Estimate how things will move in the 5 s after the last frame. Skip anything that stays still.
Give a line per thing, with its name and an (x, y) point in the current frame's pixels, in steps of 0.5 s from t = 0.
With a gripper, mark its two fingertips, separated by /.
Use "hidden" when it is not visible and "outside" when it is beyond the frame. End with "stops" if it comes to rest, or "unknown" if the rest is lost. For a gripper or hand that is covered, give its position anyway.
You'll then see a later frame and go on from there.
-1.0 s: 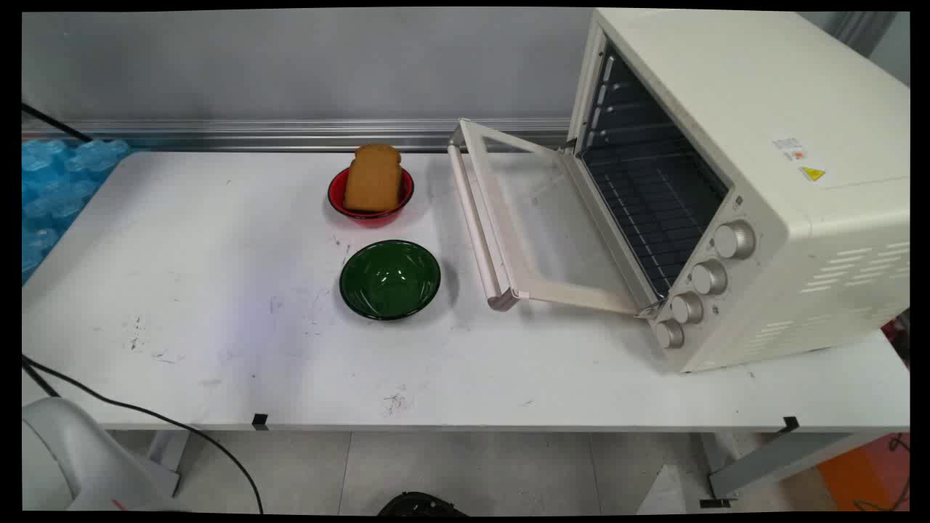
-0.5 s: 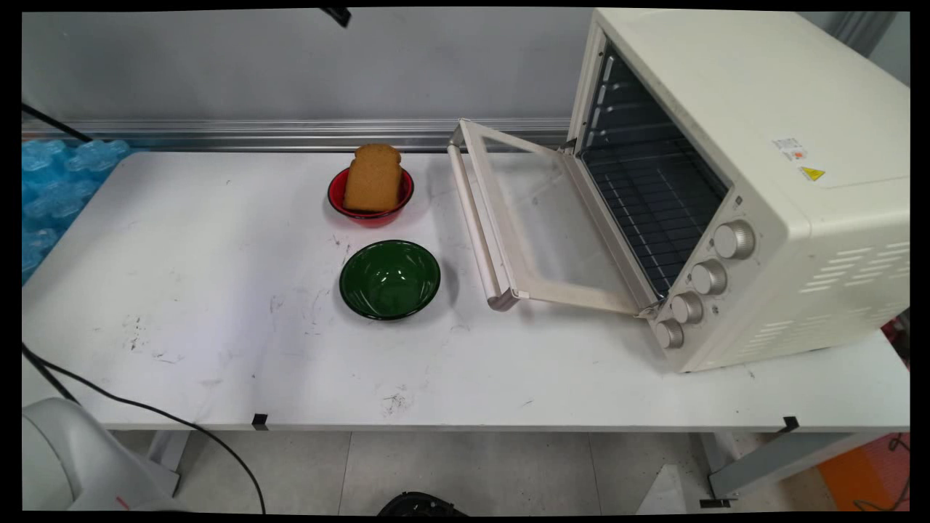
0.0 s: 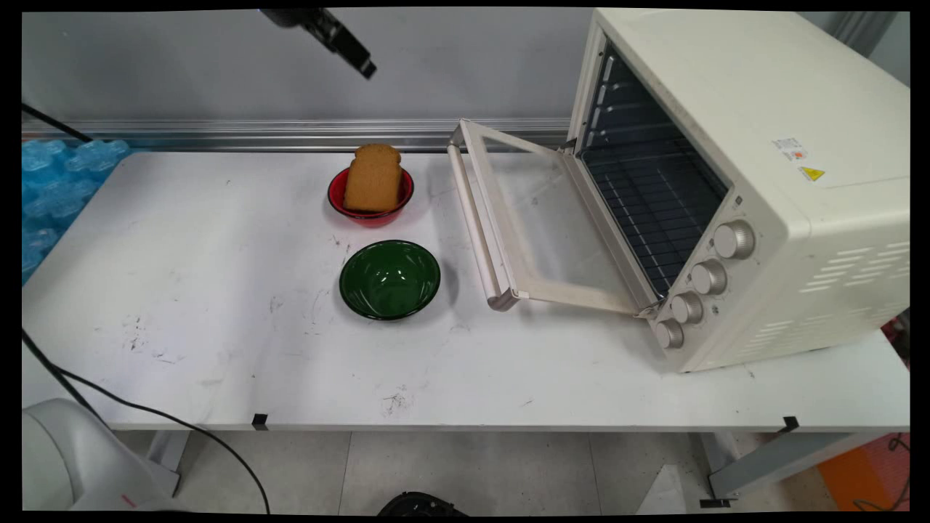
oven door with glass window: (543, 219) (543, 219) (543, 219) (543, 219) (543, 219) (543, 219) (543, 219) (546, 215) (554, 206) (566, 195) (582, 183)
black robot gripper: (371, 74)/(366, 67) (392, 141)/(388, 134) (414, 186)/(410, 178) (435, 227)/(431, 219) (449, 237)/(444, 229) (461, 244)/(456, 235) (469, 236)/(464, 228) (478, 229)/(474, 221) (491, 216)/(486, 207) (508, 196)/(504, 187) (529, 174)/(525, 166)

